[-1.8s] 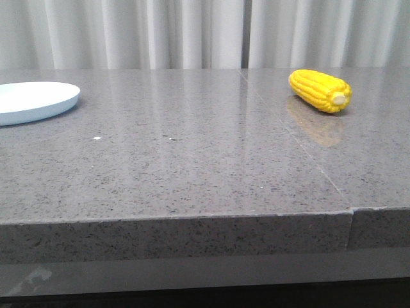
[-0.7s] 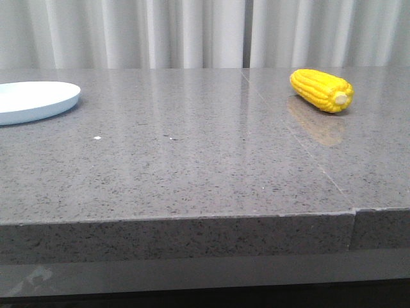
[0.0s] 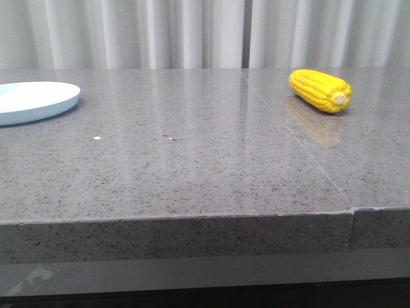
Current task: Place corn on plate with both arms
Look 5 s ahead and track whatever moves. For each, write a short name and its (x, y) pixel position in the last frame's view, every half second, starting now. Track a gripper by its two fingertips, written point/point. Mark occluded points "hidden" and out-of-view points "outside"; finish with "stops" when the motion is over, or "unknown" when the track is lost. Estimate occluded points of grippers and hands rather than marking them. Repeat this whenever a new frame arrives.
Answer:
light blue plate: (17, 103) (17, 103) (17, 103) (17, 103) (17, 103) (17, 103) (17, 103) (56, 104) (130, 106) (202, 108) (202, 115)
robot's left gripper: outside outside outside outside outside outside outside outside (94, 26)/(95, 26) (153, 66)/(154, 66) (140, 61)/(165, 54)

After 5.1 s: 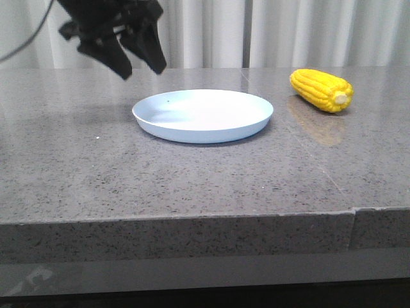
yellow corn cob: (321, 90) (321, 90) (321, 90) (321, 90) (321, 90) (322, 90) (324, 90) (326, 78) (266, 45) (223, 77) (215, 100)
robot's left gripper: (137, 46)/(162, 40) outside outside outside stops
robot's right gripper: outside outside outside outside outside (347, 32)/(396, 35) (311, 78)/(351, 77) (316, 84)/(341, 83) (255, 24)/(281, 25) (200, 67)/(229, 72) (189, 67)/(233, 76)

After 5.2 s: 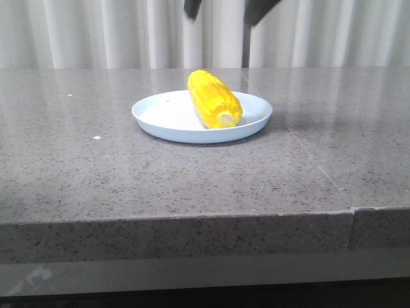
robot's right gripper: (196, 8)/(242, 18) outside outside outside outside outside outside outside outside outside outside

